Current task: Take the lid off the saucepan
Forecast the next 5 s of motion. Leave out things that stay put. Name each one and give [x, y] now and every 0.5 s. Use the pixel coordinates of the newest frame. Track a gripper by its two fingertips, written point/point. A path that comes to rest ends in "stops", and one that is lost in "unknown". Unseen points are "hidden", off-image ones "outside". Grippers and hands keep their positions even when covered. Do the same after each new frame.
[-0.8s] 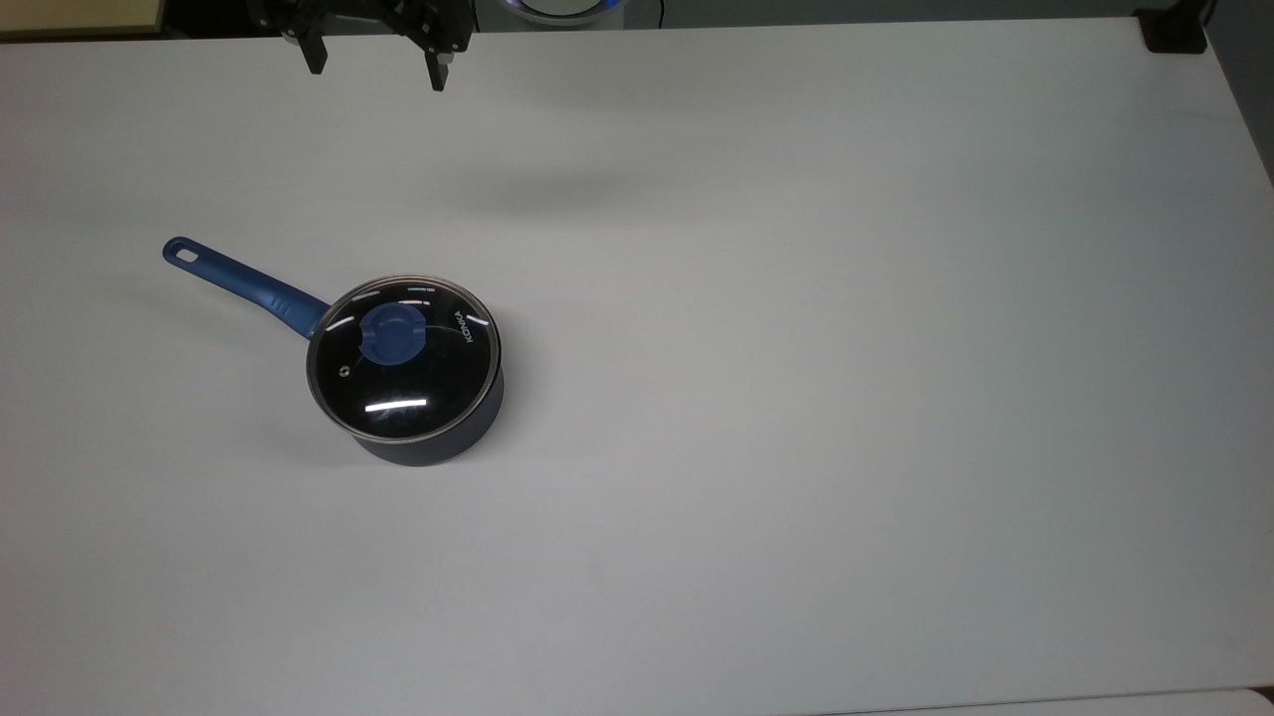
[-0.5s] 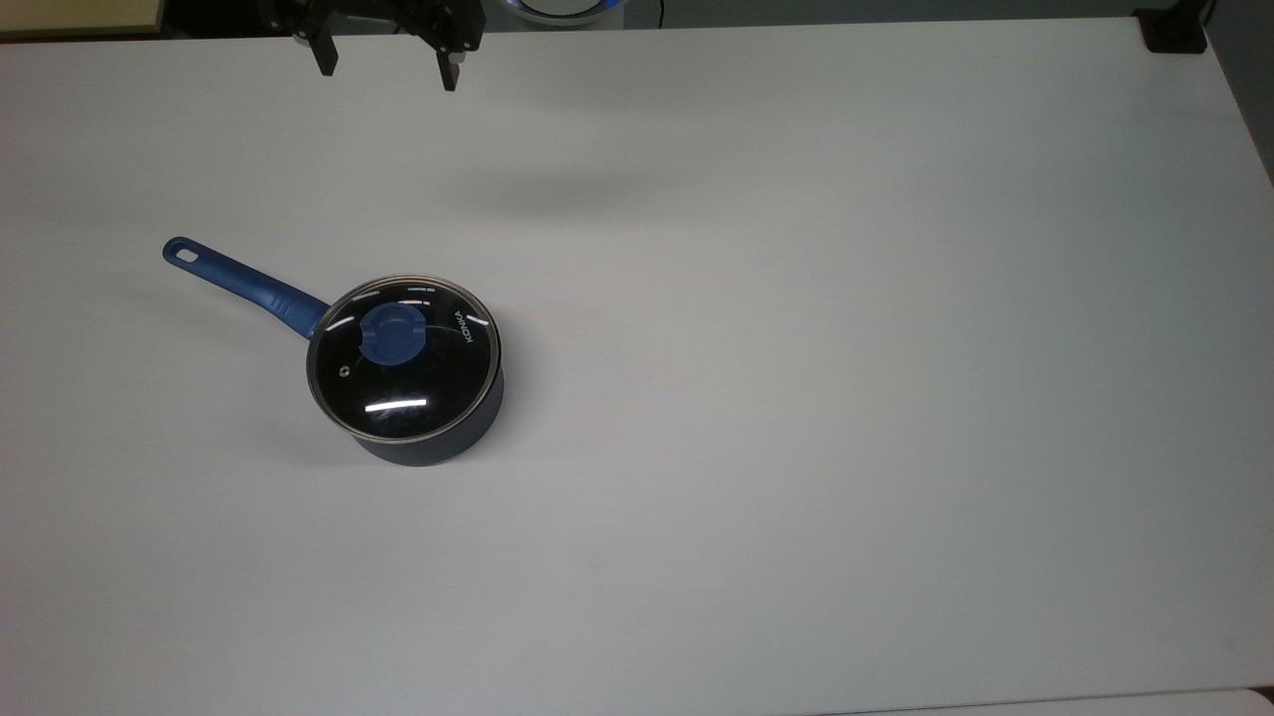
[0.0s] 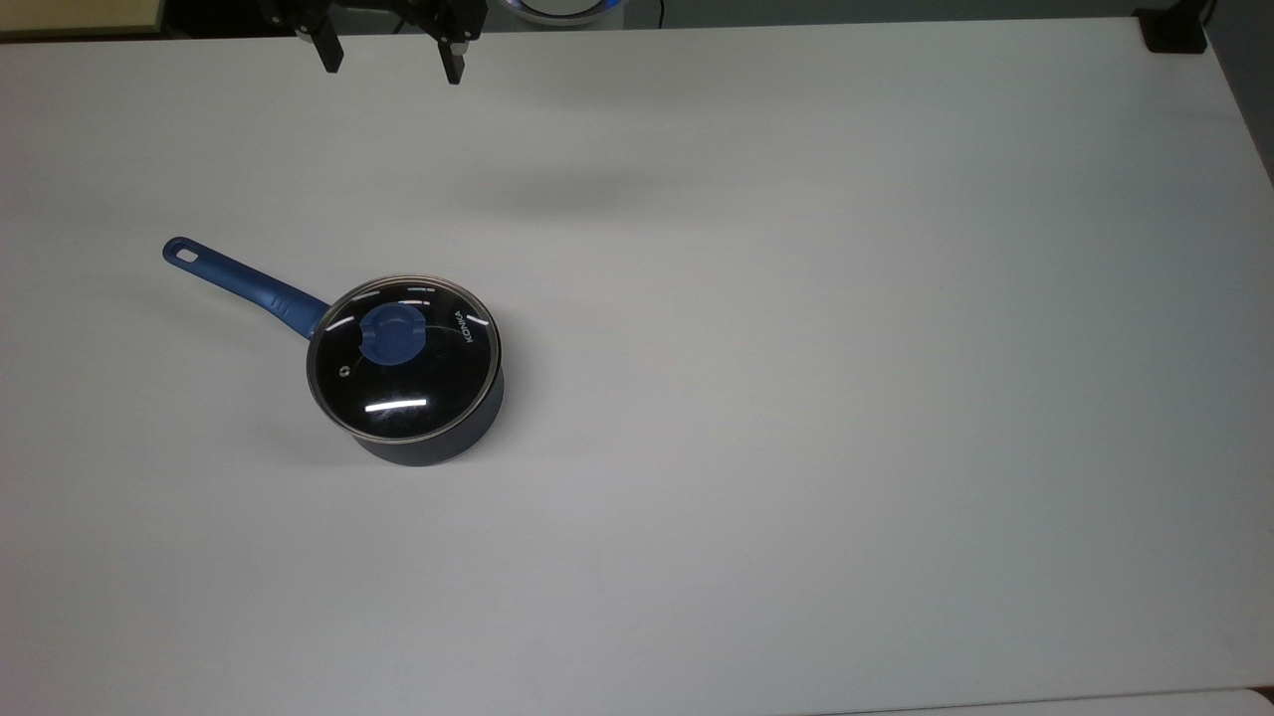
gripper: [342, 69]/[451, 77] [339, 68]/[447, 77] [317, 64]/[423, 77] [298, 146]/[404, 163] [324, 227]/[429, 246] [329, 254]/[435, 267] [318, 299]/[420, 314] [339, 331]/[435, 341] [361, 342]/[430, 346] stops

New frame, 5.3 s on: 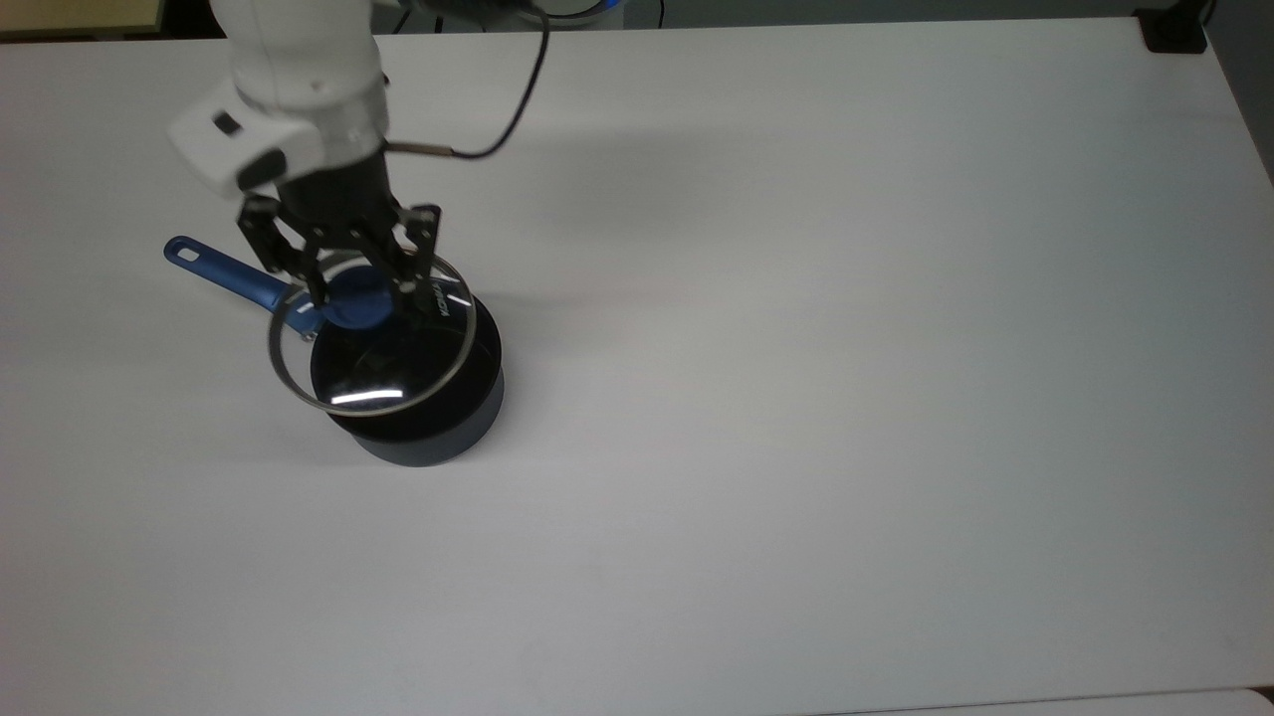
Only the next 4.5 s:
glass lid with blue knob: [372, 330] [370, 295] [464, 238] [556, 218] [615, 245] [646, 288] [659, 302] stops
gripper: [325, 303]/[394, 307] [319, 271]/[389, 275] [424, 209]/[492, 205] [538, 202]/[599, 194] [589, 230]/[647, 224] [627, 279]/[682, 277] [641, 291]/[695, 293] [644, 293]/[700, 295] [619, 278]/[706, 283] [515, 189]/[614, 195]

